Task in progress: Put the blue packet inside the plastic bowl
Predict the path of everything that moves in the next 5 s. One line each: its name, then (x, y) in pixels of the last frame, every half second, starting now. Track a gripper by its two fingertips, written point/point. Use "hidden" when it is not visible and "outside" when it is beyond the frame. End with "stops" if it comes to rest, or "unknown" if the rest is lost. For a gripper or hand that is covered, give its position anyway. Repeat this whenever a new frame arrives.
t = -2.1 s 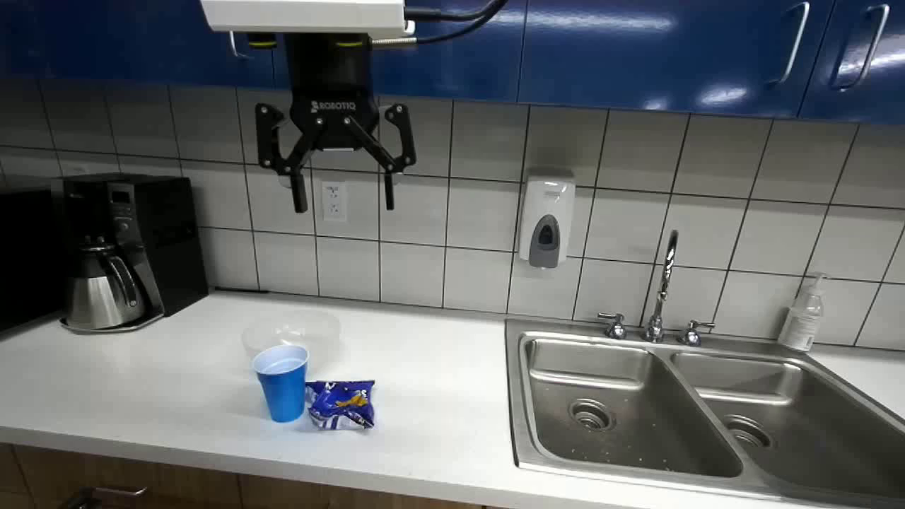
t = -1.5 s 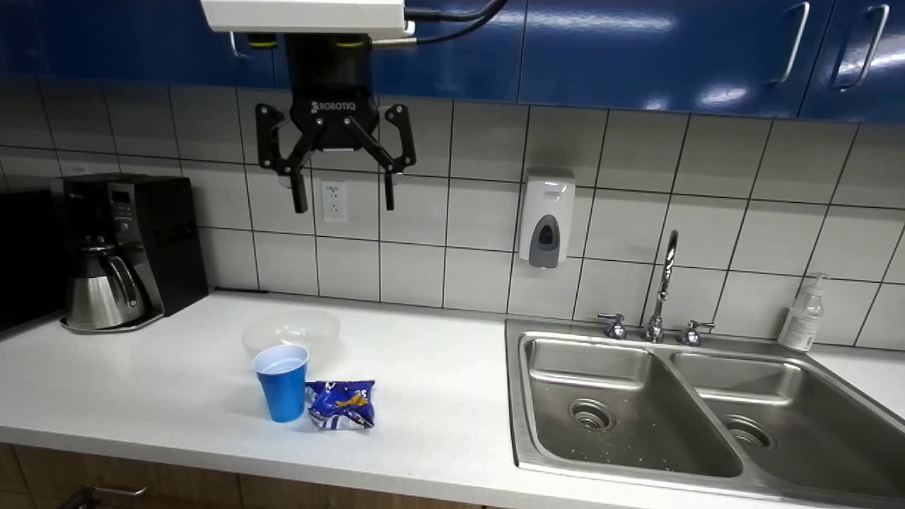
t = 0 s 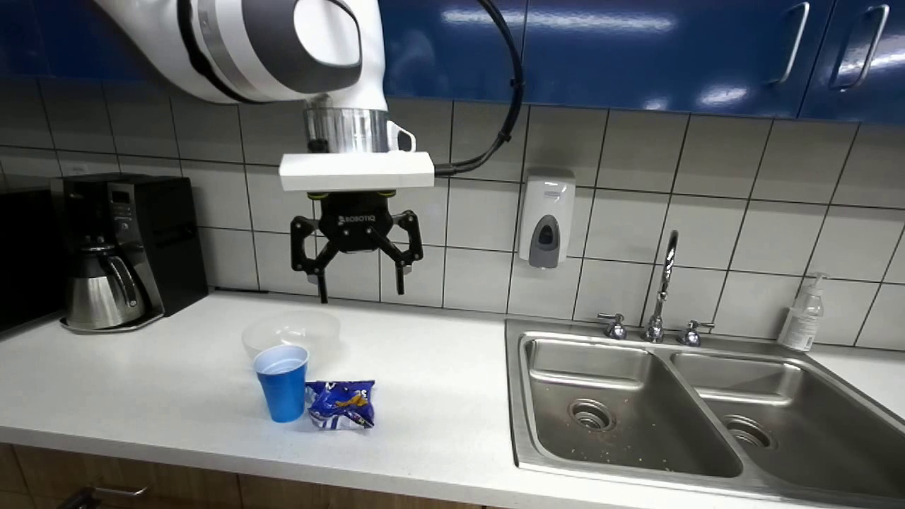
gripper: (398, 292)/(329, 301) (412, 320)/(353, 332) (421, 326)/(371, 340) (424, 330)/(380, 346) (414, 336)/(371, 353) (401, 345)/(361, 364) (386, 355)/(349, 376) (377, 366)/(340, 389) (376, 368)/(340, 391) (372, 372)/(335, 395) (362, 383)/(325, 406)

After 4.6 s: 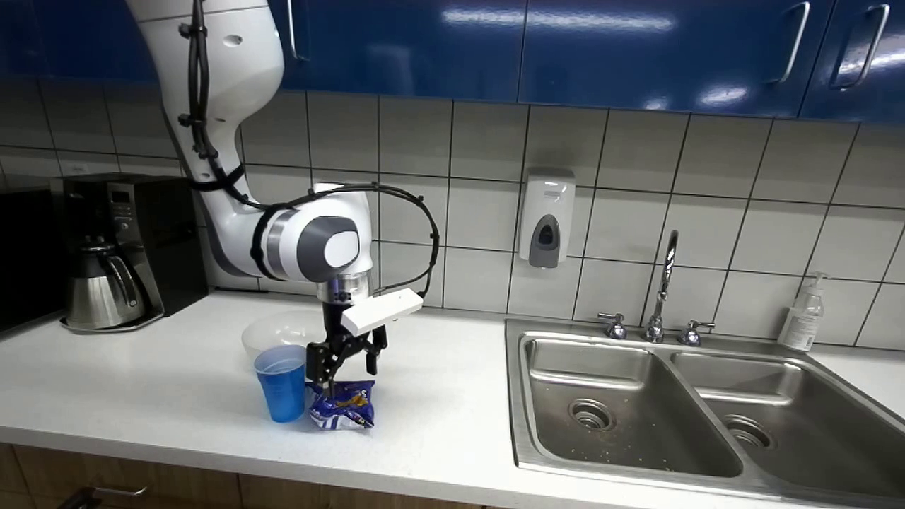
blue snack packet: (341, 404) (341, 404) (341, 404) (341, 404) (343, 404) (347, 402) (352, 371) (357, 340) (339, 317) (306, 315) (293, 322)
gripper: (369, 374)/(332, 398) (362, 383)/(325, 407) (364, 385)/(327, 408) (365, 383)/(333, 403) (356, 393)/(344, 401) (353, 397)/(353, 397) (372, 367)/(372, 367) (373, 331)/(373, 331) (348, 307)/(347, 307) (309, 303)/(309, 304) (297, 313)/(297, 314)

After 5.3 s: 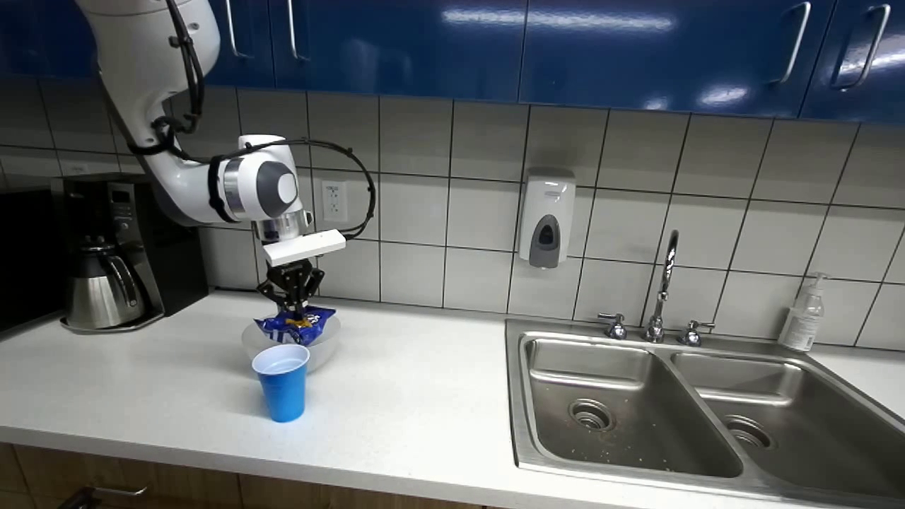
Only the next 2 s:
blue snack packet: (296, 327) (296, 336) (293, 349) stops
gripper: (300, 318)/(300, 318) (301, 328)/(301, 328) (316, 323)/(298, 330) (342, 310)/(301, 323) (339, 316)/(291, 329)

